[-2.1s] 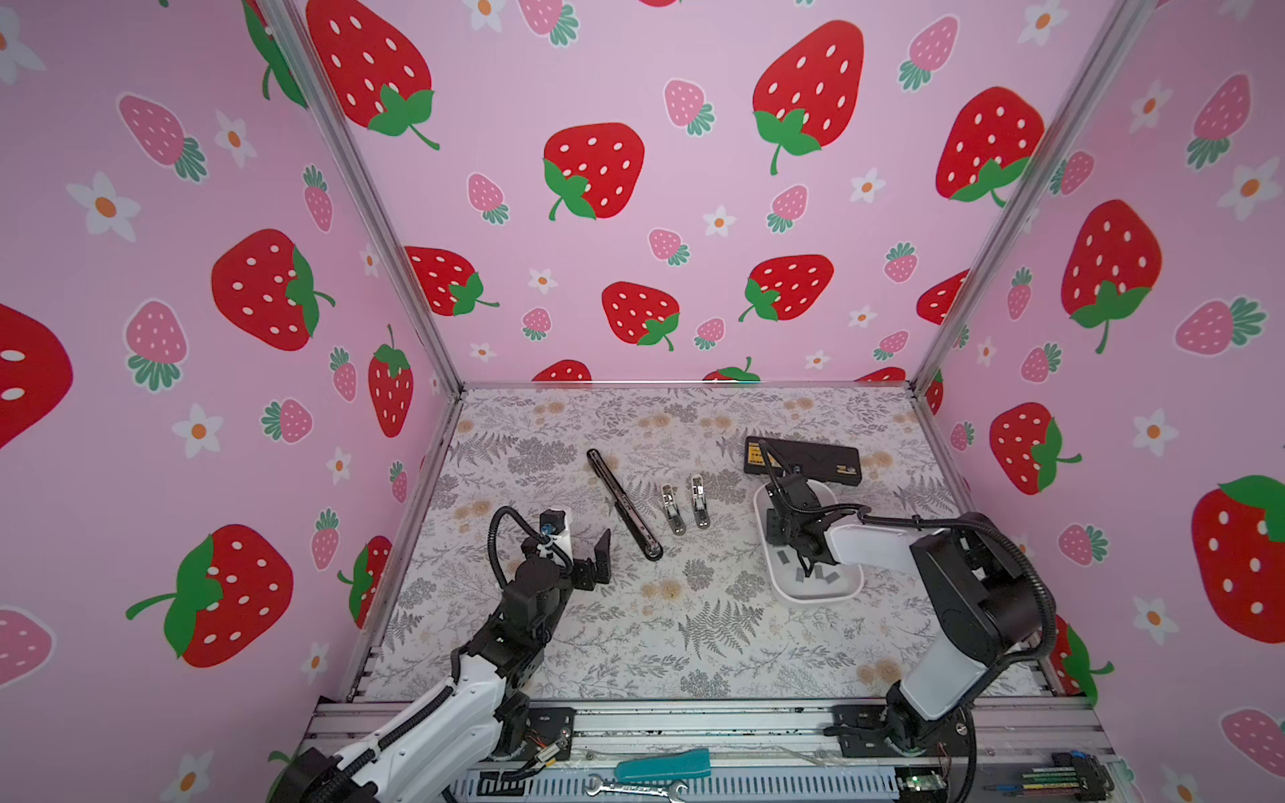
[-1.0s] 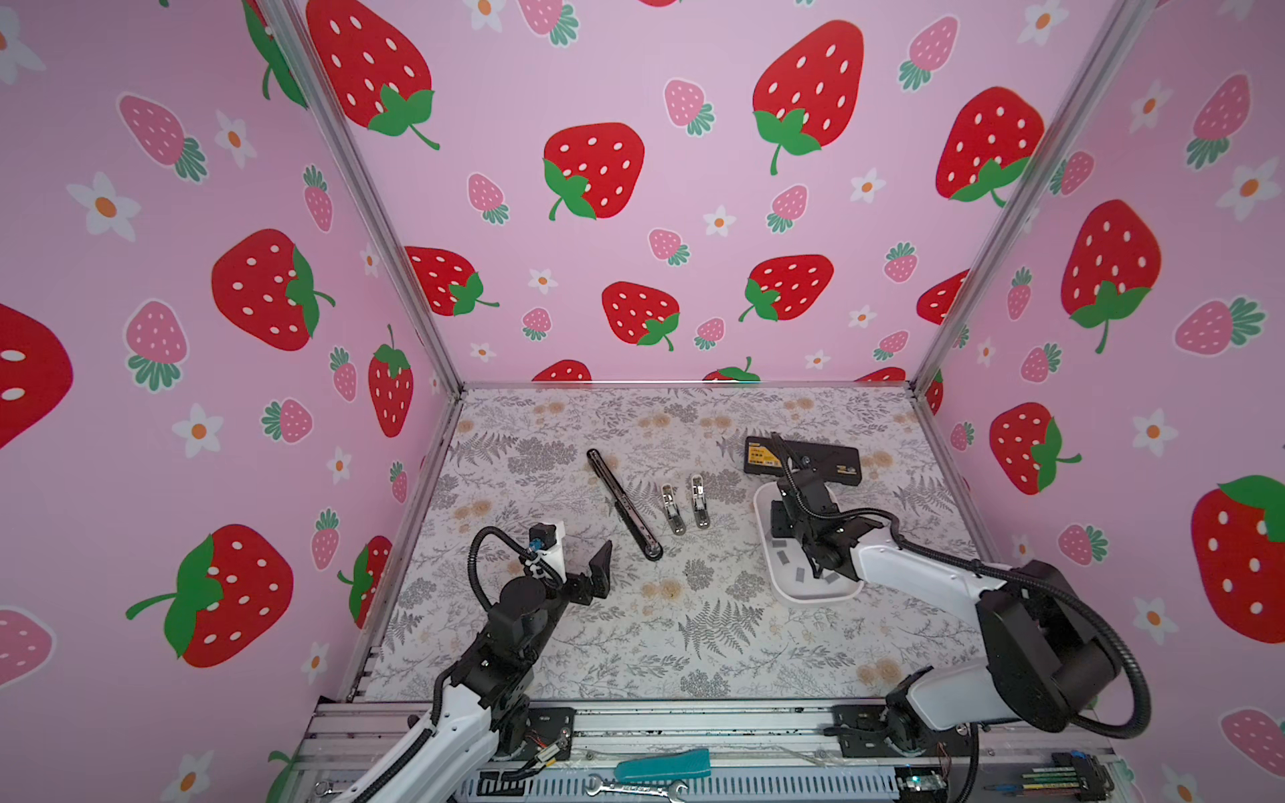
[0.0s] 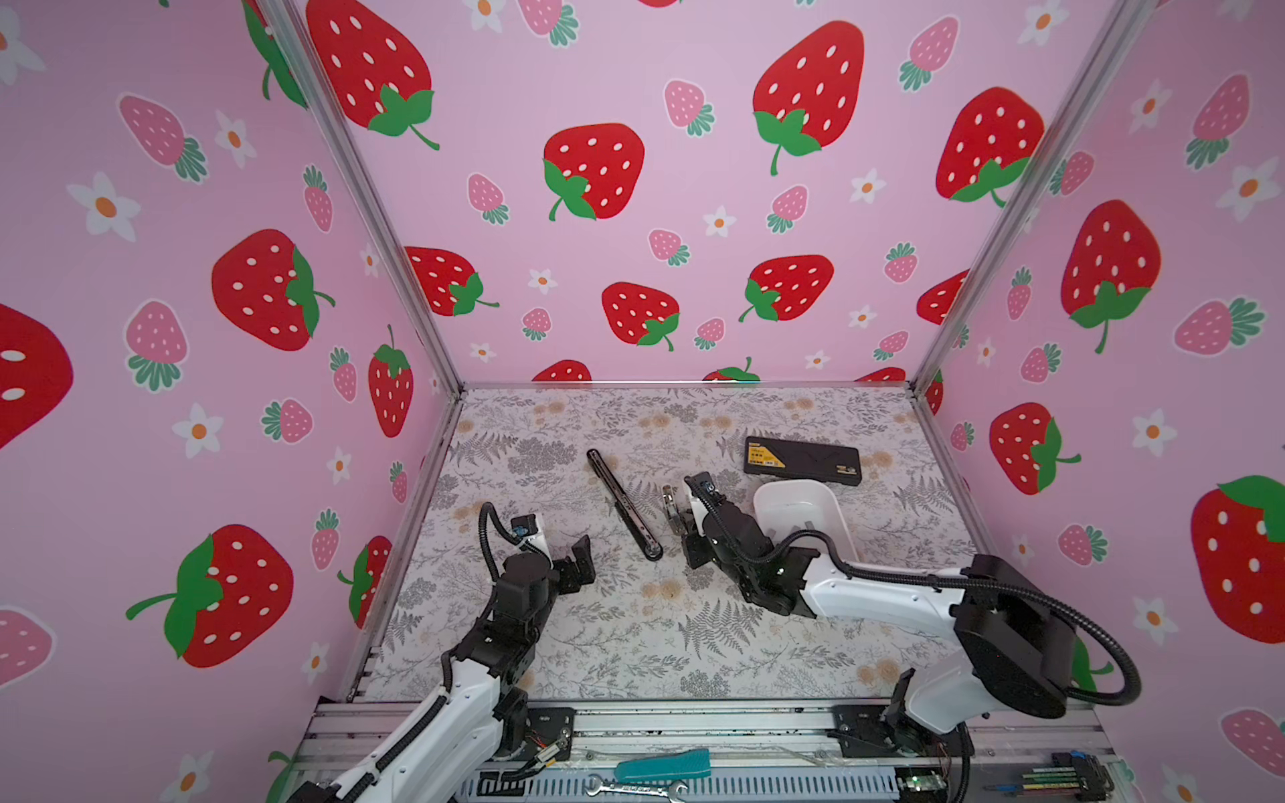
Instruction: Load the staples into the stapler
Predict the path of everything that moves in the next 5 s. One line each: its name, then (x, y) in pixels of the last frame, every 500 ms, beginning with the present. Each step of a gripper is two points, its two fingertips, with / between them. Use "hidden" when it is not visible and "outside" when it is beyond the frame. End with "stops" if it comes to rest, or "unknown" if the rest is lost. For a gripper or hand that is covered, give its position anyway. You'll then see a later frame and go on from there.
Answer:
right gripper: (689, 562)/(689, 554) (671, 558)/(671, 550) (656, 555)/(656, 547) (648, 554)/(648, 546) stops

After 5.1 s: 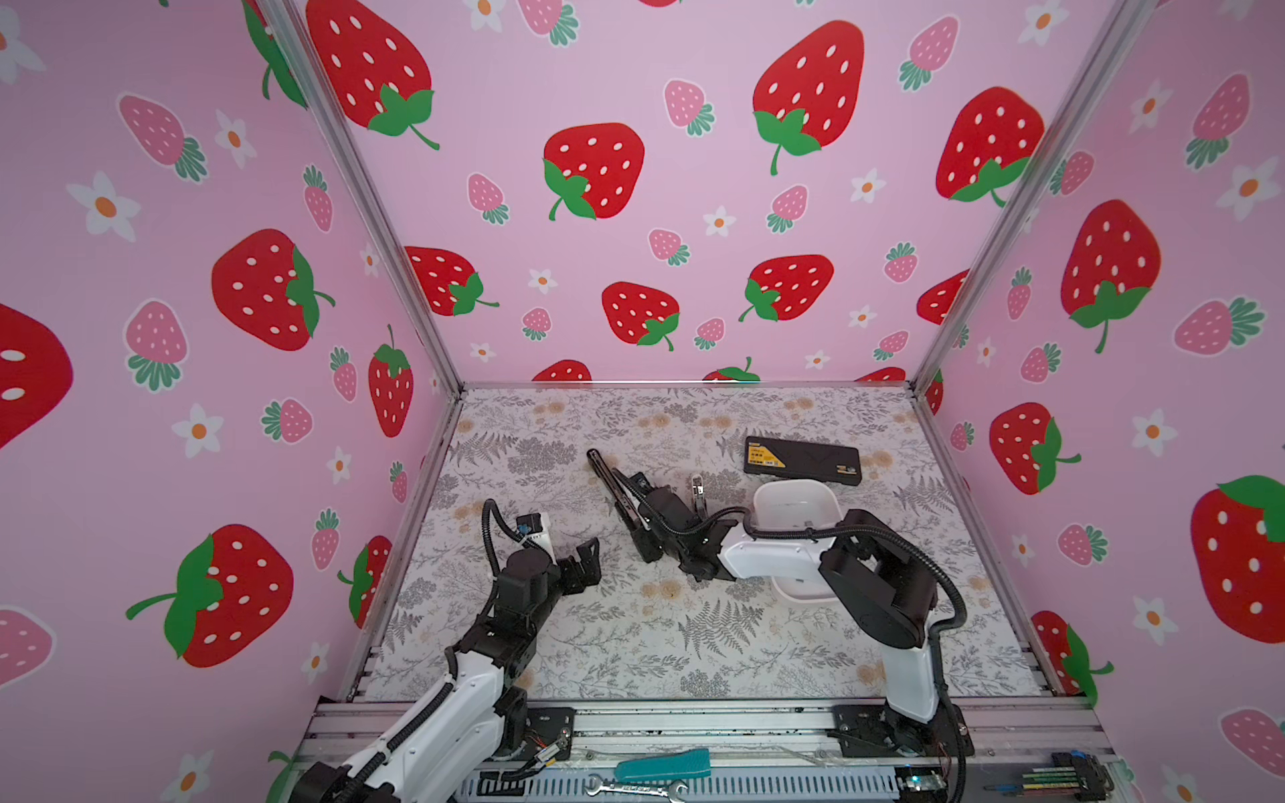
left gripper: (596, 536)/(598, 560) (596, 536)/(598, 560) (596, 536)/(598, 560) (596, 536)/(598, 560) (596, 536)/(598, 560) (596, 536)/(598, 560) (597, 536)/(598, 560) (598, 538)/(598, 560) (588, 520)/(592, 542) (578, 501)/(585, 523) (568, 491)/(575, 513)
right gripper: (645, 552)/(645, 544) (645, 554)/(645, 546) (645, 554)/(645, 546) (645, 554)/(645, 546) (646, 556)/(646, 548) (647, 558)/(647, 550) (657, 559)/(655, 550) (693, 556)/(693, 548) (727, 547)/(728, 538) (761, 538)/(763, 528) (775, 537)/(777, 527)

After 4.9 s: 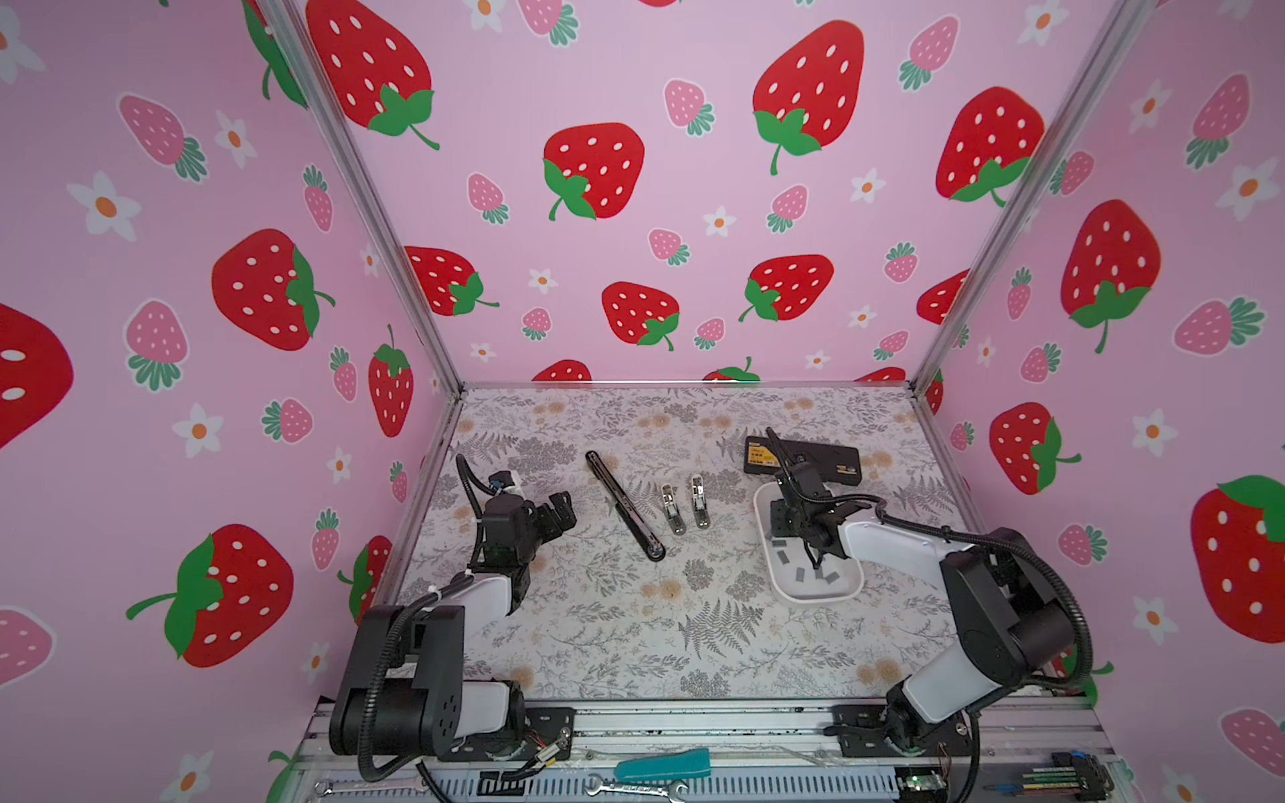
left gripper: (568, 492)/(574, 514) (569, 492)/(577, 513) (572, 496)/(578, 516) (566, 490)/(574, 512) (576, 484)/(582, 504) (579, 419)/(583, 442) (577, 422)/(580, 444) (582, 422)/(584, 446) (589, 430)/(588, 452) stops
right gripper: (773, 534)/(775, 524) (778, 545)/(780, 535) (777, 548)/(779, 538) (773, 542)/(775, 532) (771, 534)/(773, 526) (769, 532)/(771, 524) (768, 531)/(770, 523) (769, 532)/(771, 526) (762, 540)/(763, 533) (725, 550)/(724, 542) (674, 558)/(672, 550)

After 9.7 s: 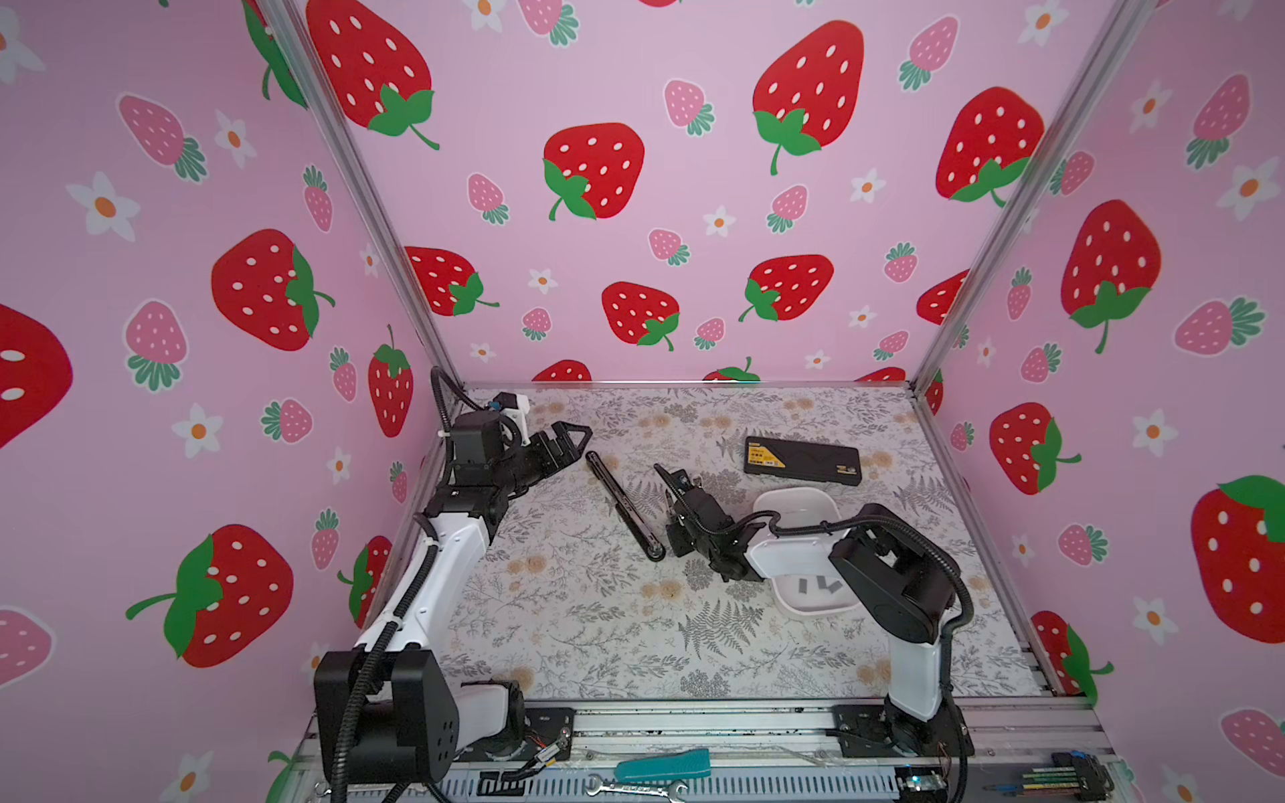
right gripper: (675, 552)/(673, 544) (676, 551)/(674, 543) (676, 550)/(674, 542) (675, 550)/(673, 542) (675, 550)/(673, 542) (675, 551)/(673, 543) (678, 553)/(676, 545) (680, 555)/(678, 547) (686, 561)/(684, 553) (700, 571)/(698, 563) (704, 574)/(702, 566)

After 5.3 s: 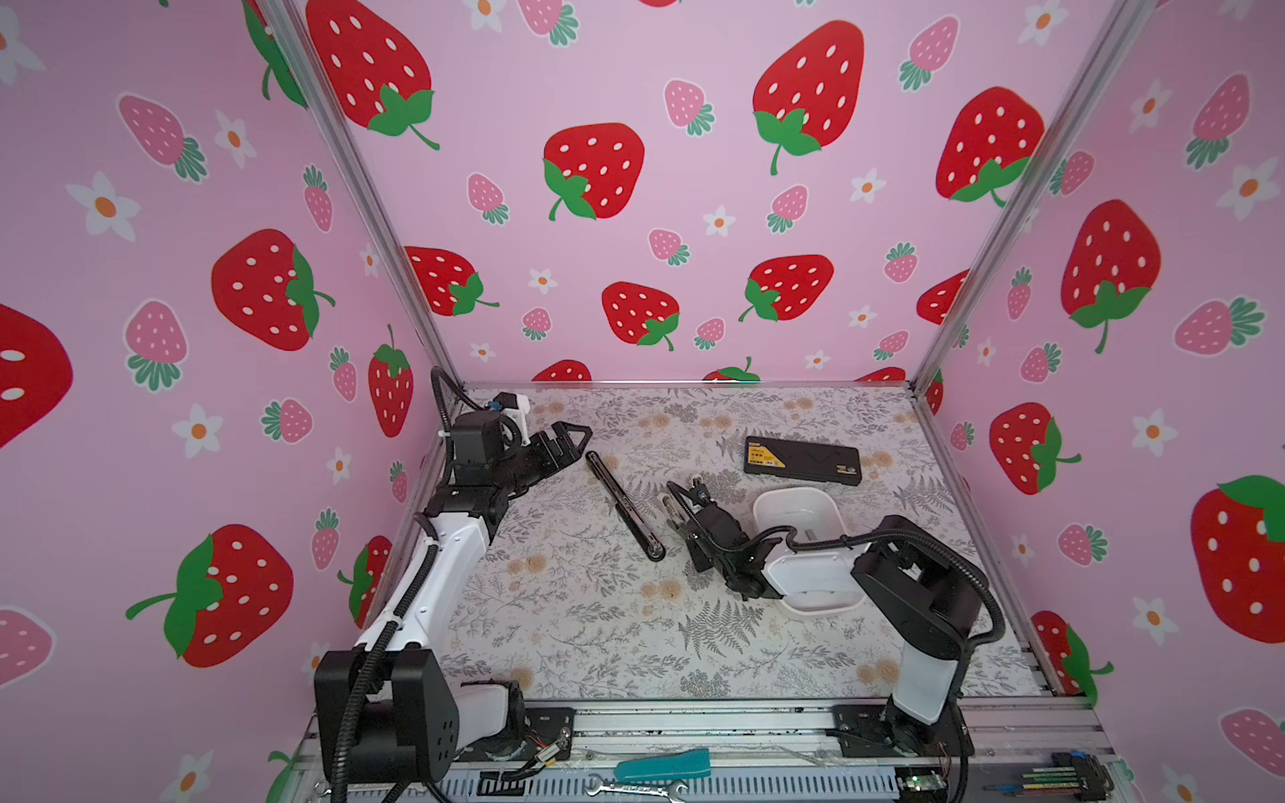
left gripper: (590, 430)/(586, 446) (590, 430)/(586, 446) (590, 430)/(586, 446) (590, 430)/(586, 446) (590, 430)/(586, 446) (590, 430)/(586, 446) (590, 430)/(586, 446) (590, 430)/(586, 446) (596, 432)/(590, 446) (624, 440)/(618, 454) (624, 440)/(618, 454)

